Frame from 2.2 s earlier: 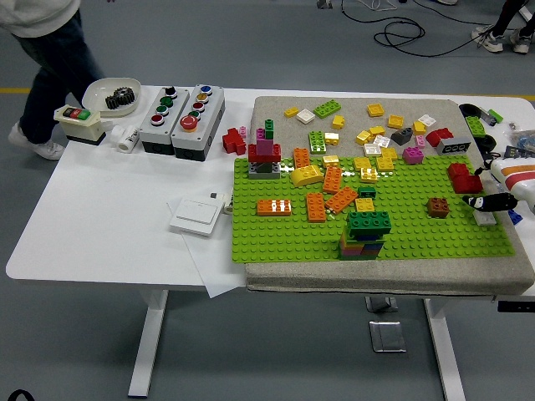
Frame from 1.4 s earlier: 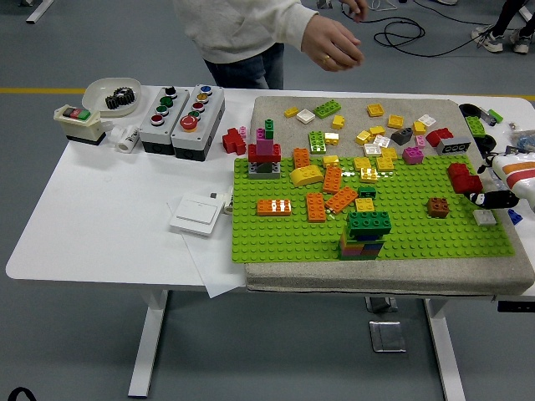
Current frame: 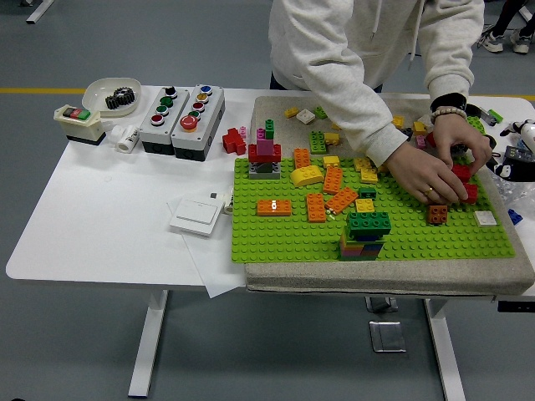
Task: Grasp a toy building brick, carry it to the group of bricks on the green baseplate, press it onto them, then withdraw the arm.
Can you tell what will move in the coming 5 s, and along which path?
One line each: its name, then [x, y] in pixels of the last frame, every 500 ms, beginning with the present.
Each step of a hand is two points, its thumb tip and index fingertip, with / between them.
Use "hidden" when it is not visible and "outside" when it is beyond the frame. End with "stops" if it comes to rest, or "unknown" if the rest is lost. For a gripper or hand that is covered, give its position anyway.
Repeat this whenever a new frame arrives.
red curved brick: [463, 193] [435, 198] [436, 199] [436, 203] stops
small red brick: [460, 173] [446, 180] [437, 179] [433, 179] stops
brown square brick: [437, 214] [440, 228] [440, 228] [440, 229] [424, 203] [405, 169] [404, 173] stops
yellow square brick: [369, 175] [369, 175] [369, 175] [373, 179] [374, 180] [374, 180] [381, 180] stops
white five-fingered robot hand: [487, 163]/[501, 134] [485, 179]/[496, 148] [472, 188]/[481, 158] [456, 196]/[463, 166] [455, 195]/[462, 165] [458, 191]/[466, 163] [448, 205]/[456, 180] [440, 209]/[449, 186] [438, 209]/[446, 186] [436, 207]/[443, 183] [427, 194]/[437, 173]
human hand on the left: [451, 183]/[466, 198] [423, 188]/[440, 203] [424, 189]/[441, 204] [428, 212]/[439, 231] [414, 194]/[425, 208] [396, 164]/[409, 171] [387, 133]/[399, 137] [341, 48]/[346, 58] [287, 44]/[289, 53] [241, 60]/[244, 66] [234, 67]/[238, 73]
human hand on the right: [449, 168]/[471, 174] [434, 176]/[456, 182] [424, 173]/[447, 179] [423, 151]/[452, 157] [420, 110]/[439, 115] [416, 66]/[422, 69] [395, 54]/[401, 57] [395, 61]/[397, 65] outside outside outside

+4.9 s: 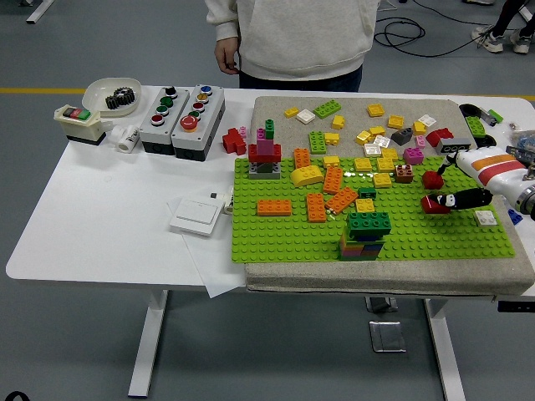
white five-fingered robot hand: [429, 196]/[438, 174] [420, 186]/[432, 169] [422, 188]/[436, 169] [428, 199]/[440, 177] [437, 212]/[445, 185] [431, 212]/[439, 186] [429, 215]/[439, 191] [430, 215]/[441, 193] stops
human hand on the left: [233, 67]/[237, 73] [235, 69]/[239, 75] [236, 71]/[240, 77] [237, 72]/[242, 78] [238, 74]/[242, 81] [237, 74]/[242, 81] [235, 74]/[239, 82] stops

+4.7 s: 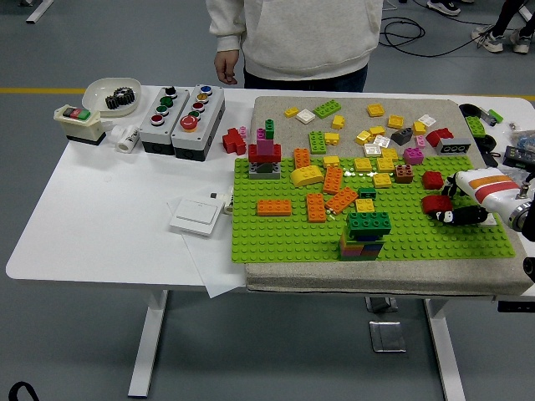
red curved brick: [436, 204] [436, 204] [436, 204] [436, 204] [436, 205] [437, 206] [437, 206] [436, 205] [435, 201] [426, 187] [405, 178]
white five-fingered robot hand: [430, 216]/[442, 195] [428, 216]/[442, 195] [427, 214]/[441, 195] [427, 212]/[440, 195] [428, 212]/[441, 196] [430, 214]/[442, 196] [429, 216]/[440, 197] [427, 216]/[438, 196] [426, 211]/[437, 191] [418, 198]/[427, 176] [398, 190]/[405, 166]
human hand on the left: [232, 76]/[236, 84] [231, 77]/[235, 84] [231, 77]/[235, 84] [231, 78]/[235, 84] [229, 78]/[233, 84] [227, 78]/[231, 85] [227, 78]/[230, 84] [246, 66]/[248, 75] [283, 33]/[290, 36] [312, 13]/[326, 11] [389, 59]/[402, 63]

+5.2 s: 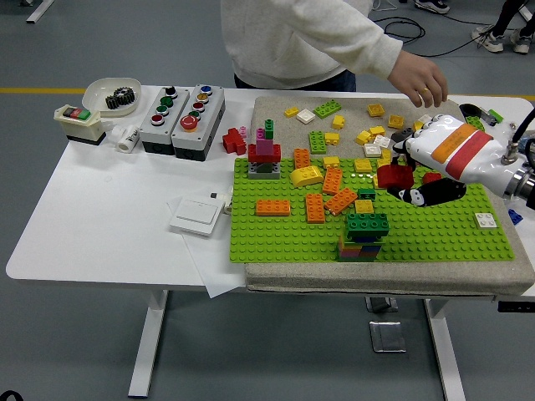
red curved brick: [395, 176] [361, 208] [349, 216] [349, 216] [349, 217] [353, 216] [355, 210] [368, 206] [362, 215] stops
red curved brick: hidden [451, 145] [441, 211] stops
long gray brick: hidden [453, 146] [454, 146] [449, 144] [446, 143] [442, 145] [432, 140] stops
white five-fingered robot hand: [388, 190]/[395, 164] [357, 223]/[358, 195] [345, 231]/[346, 203] [344, 231]/[345, 204] [344, 231]/[345, 205] [346, 230]/[351, 204] [349, 224]/[354, 198] [361, 221]/[366, 195] [356, 229]/[361, 203] stops
human hand on the left: [434, 92]/[445, 99] [448, 132]/[465, 138] outside [425, 109]/[436, 116] [371, 67]/[369, 80] [265, 61]/[262, 70] [215, 78]/[206, 84] [206, 89]/[191, 92] stops
human hand on the right: outside [458, 124]/[481, 129] [451, 140]/[465, 153] [452, 135]/[463, 150] [451, 135]/[461, 150] [436, 136]/[453, 155] [419, 116]/[449, 131] [354, 85]/[361, 89] [356, 89]/[366, 91] stops

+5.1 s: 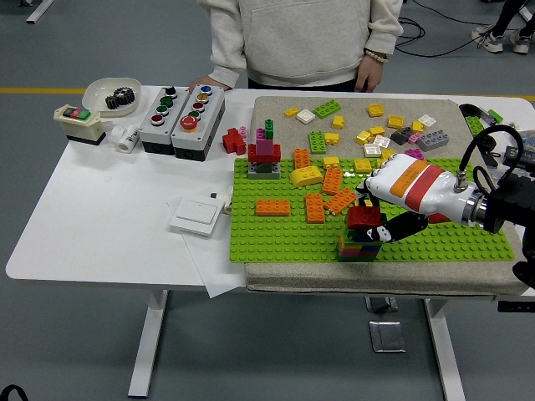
white five-fingered robot hand: [357, 231]/[362, 206] [359, 231]/[364, 205] [362, 231]/[364, 204] [366, 231]/[365, 204] [368, 231]/[365, 203] [374, 233]/[362, 193] [377, 238]/[358, 180] [373, 228]/[361, 152] [361, 259]/[353, 196] [360, 273]/[355, 218] [361, 278]/[359, 222]

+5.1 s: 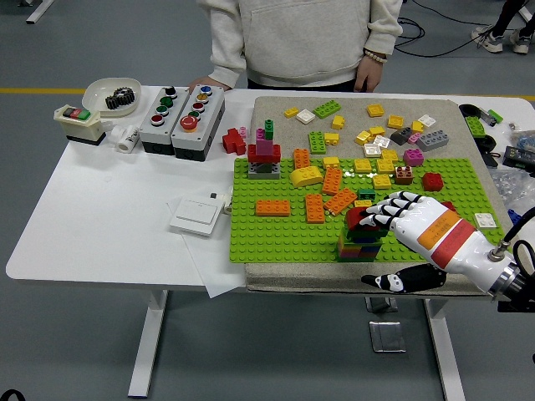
small red brick: [432, 181] [432, 181] [432, 181] [432, 181] [432, 181] [432, 181] [432, 181] [432, 181] [432, 181] hidden [402, 221]
white five-fingered robot hand: [361, 279]/[359, 223] [362, 280]/[360, 225] [361, 284]/[359, 229] [359, 282]/[358, 228] [359, 270]/[357, 217] [360, 282]/[360, 227] [358, 286]/[357, 233] [356, 286]/[354, 235] [361, 267]/[358, 216] [403, 194]/[404, 151] [492, 76]/[502, 52]
human hand on the left: [206, 89]/[191, 92] [206, 89]/[191, 92] [206, 89]/[190, 92] [204, 87]/[190, 91] [201, 81]/[196, 84] [243, 85]/[236, 88] [247, 86]/[238, 88] [247, 87]/[237, 89] [245, 87]/[234, 89] [242, 87]/[231, 89] [240, 86]/[229, 89]
human hand on the right: [357, 90]/[368, 92] [357, 90]/[368, 92] outside [325, 75]/[335, 96] [293, 102]/[290, 119] [296, 112]/[301, 122] [296, 116]/[301, 123] [317, 109]/[326, 117] [380, 122]/[395, 134] [426, 171]/[442, 184] [421, 192]/[432, 205]

